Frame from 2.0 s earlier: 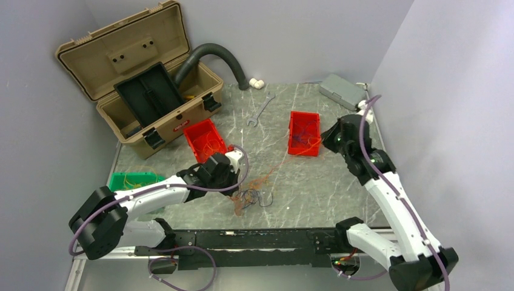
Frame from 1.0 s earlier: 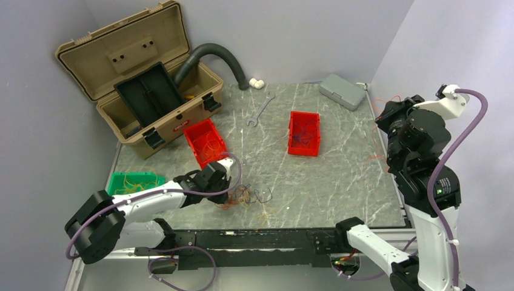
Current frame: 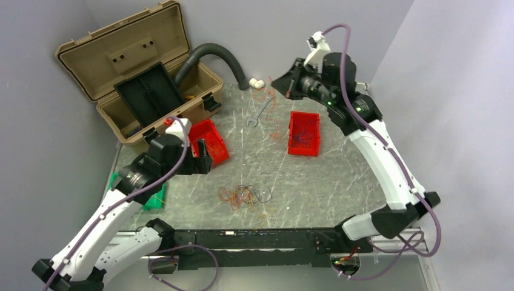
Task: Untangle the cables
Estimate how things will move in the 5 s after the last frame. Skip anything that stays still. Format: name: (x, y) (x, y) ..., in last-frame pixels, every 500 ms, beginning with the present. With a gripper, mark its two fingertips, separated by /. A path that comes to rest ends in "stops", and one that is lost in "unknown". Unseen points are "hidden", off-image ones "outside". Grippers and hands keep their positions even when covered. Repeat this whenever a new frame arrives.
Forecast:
orange cable: (269, 104) (233, 93) (205, 105) (200, 140) (203, 143) (205, 147) stops
robot's left gripper: (188, 160)/(212, 160) (166, 159)/(192, 155) (159, 161)/(186, 156) (160, 164)/(186, 159) (160, 164)/(187, 160) (165, 165)/(191, 162) (188, 172)/(211, 174) (210, 188)/(229, 192) (215, 192)/(234, 197) stops
robot's right gripper: (272, 83)/(272, 83) (234, 63)/(234, 63) (206, 90)/(207, 90) (201, 126)/(201, 126) (207, 138)/(207, 138) (205, 142)/(212, 138) (238, 158)/(256, 150) (265, 186)/(282, 179) (256, 208)/(271, 201) (254, 215)/(263, 211) (261, 201)/(262, 200)

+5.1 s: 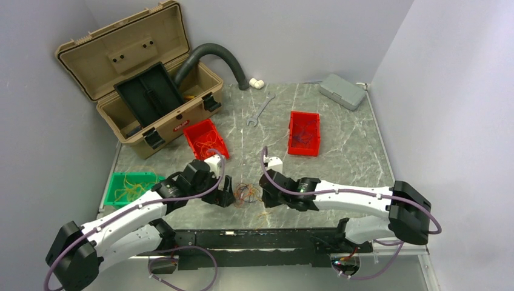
dark purple cable: (248, 193) (250, 191) (250, 189) (249, 188) (247, 188) (247, 188) (251, 186) (271, 178) (297, 169) (299, 169) (296, 181)
orange cable: (242, 195) (242, 192) (237, 190) (231, 189) (231, 189) (231, 189) (231, 189) (231, 189) (230, 187) stops
yellow cable: (259, 207) (258, 207) (254, 205) (251, 204) (251, 204) (251, 204) (251, 204) (252, 203) (253, 199) (251, 192) (250, 194)
robot's left gripper: (218, 193)/(235, 199) (230, 192)/(237, 195) (222, 185)/(222, 185) (221, 188)/(221, 188) (222, 189)/(222, 189) (222, 189)/(222, 189) (221, 189)/(221, 189) (218, 189)/(218, 189) (212, 192)/(212, 192) (207, 189)/(207, 189) (213, 187)/(215, 187)
robot's right gripper: (263, 198)/(263, 198) (264, 196)/(264, 196) (301, 178)/(301, 178) (271, 186)/(284, 183) (248, 195)/(260, 191) (249, 191)/(264, 190) (254, 185)/(254, 185) (310, 154)/(310, 155) (352, 140)/(353, 140) (358, 143)/(359, 143) (330, 159)/(350, 169)

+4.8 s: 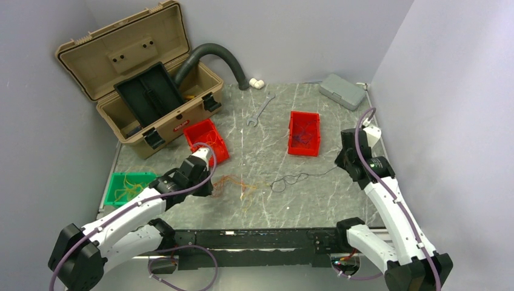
dark purple cable: (298, 178) (291, 186) (284, 193) (281, 197) (280, 197) (289, 185) (318, 168) (348, 176) (350, 180) (323, 182) (323, 191)
orange cable: (226, 185) (227, 187) (227, 190) (227, 192) (229, 193) (226, 188) (211, 180) (200, 180) (199, 179) (209, 176) (213, 177)
yellow cable: (251, 193) (249, 196) (248, 200) (247, 202) (247, 201) (244, 190) (234, 173) (216, 178) (210, 180) (221, 181) (225, 182)
robot's left gripper: (212, 187)/(212, 188) (212, 185)/(219, 186) (213, 180)/(231, 185) (226, 181)/(243, 188) (229, 185)/(243, 190) (230, 186)/(230, 186) (203, 172)/(203, 172) (186, 177)/(186, 177) (193, 175)/(193, 175) (200, 168)/(200, 168) (209, 172)/(209, 172)
robot's right gripper: (344, 159)/(345, 160) (321, 162)/(340, 173) (291, 169)/(308, 183) (276, 173)/(298, 176) (276, 183)/(292, 180) (303, 168)/(303, 168) (360, 162)/(361, 163) (401, 174)/(402, 175) (370, 157)/(370, 158) (330, 159)/(350, 167) (326, 170)/(348, 182)

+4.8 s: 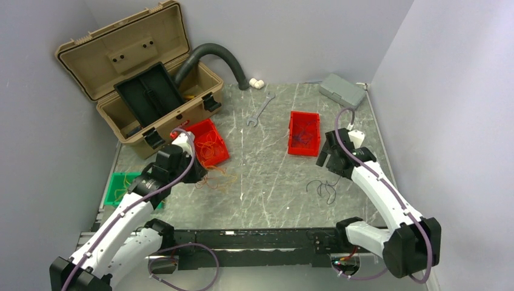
dark purple cable: (323, 191) (323, 190) (324, 188) (329, 170) (326, 141) (309, 136) (304, 136) (301, 135) stops
yellow cable: (223, 182) (229, 182) (230, 182) (230, 182) (230, 182) (230, 183) (230, 183) (230, 183) (230, 183) (231, 184) (234, 186)
robot's left gripper: (206, 171)/(206, 171) (213, 172)/(213, 172) (215, 171)/(215, 171) (215, 171)/(215, 171) (215, 171)/(215, 171) (214, 172)/(214, 172) (214, 172)/(214, 172) (215, 173)/(215, 173) stops
robot's right gripper: (325, 164)/(348, 174) (327, 174)/(347, 189) (323, 183)/(332, 191) (333, 165)/(333, 165) (337, 131)/(337, 131) (307, 126)/(307, 127) (303, 131)/(303, 131) (297, 123)/(298, 123) (298, 132)/(300, 133) (298, 115)/(310, 119) (294, 113)/(317, 117)

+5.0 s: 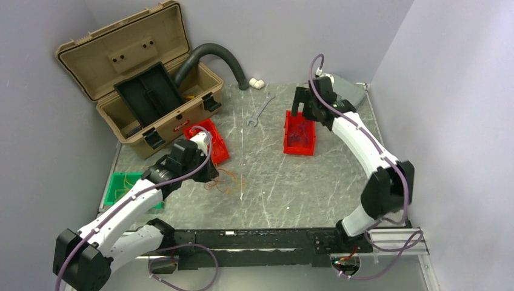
orange cable: (221, 179) (239, 181) (242, 182) (243, 182) (244, 181) (245, 182) (249, 178) (251, 162) (253, 153) (266, 149) (293, 144)
yellow cable: (234, 186) (249, 192) (254, 194) (256, 195) (256, 195) (257, 195) (258, 191) (254, 180) (251, 181) (244, 191) (234, 191)
robot's left gripper: (218, 174)/(218, 174) (236, 175)/(236, 175) (243, 177)/(243, 177) (244, 176)/(244, 176) (244, 177)/(244, 177) (245, 178)/(245, 178) (236, 172)/(250, 178) (231, 171)/(247, 179) (235, 169)/(251, 174) (246, 174)/(246, 174) (227, 180)/(227, 180)
robot's right gripper: (294, 112)/(317, 117) (275, 155)/(292, 150) (261, 176)/(267, 169) (259, 182)/(266, 173) (260, 185)/(266, 175) (260, 186)/(260, 184) (265, 171)/(265, 171) (260, 151)/(260, 151) (258, 147)/(259, 147) (275, 129)/(275, 129) (350, 118)/(350, 118)

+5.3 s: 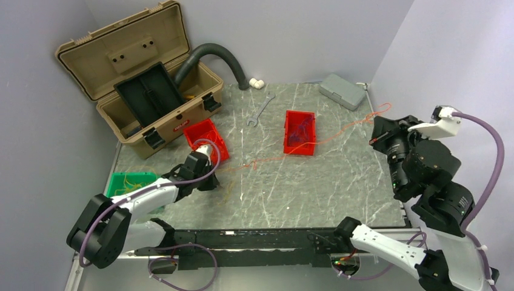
orange cable: (309, 142) (271, 165) (247, 179) (247, 179) (249, 178) (253, 176) (264, 176) (277, 178) (274, 177) (265, 181) (255, 185)
yellow cable: (227, 189) (227, 187) (228, 188) (229, 190) (229, 193) (228, 188) (203, 186) (161, 191) (146, 193) stops
robot's left gripper: (219, 183)/(219, 183) (220, 170)/(220, 170) (227, 175)/(227, 175) (231, 176)/(231, 176) (234, 174)/(234, 174) (234, 173)/(234, 173) (194, 163)/(194, 163) (146, 174)/(146, 174) (118, 193)/(118, 193) (125, 200)/(130, 182) (121, 184)/(135, 162)
robot's right gripper: (376, 116)/(377, 116) (297, 144)/(300, 144) (257, 179)/(269, 169) (244, 179)/(253, 169) (237, 175)/(245, 165) (240, 171)/(241, 171) (293, 163)/(294, 163) (293, 170)/(294, 170) (285, 168)/(286, 168) (280, 170)/(281, 170) (269, 170)/(291, 169)

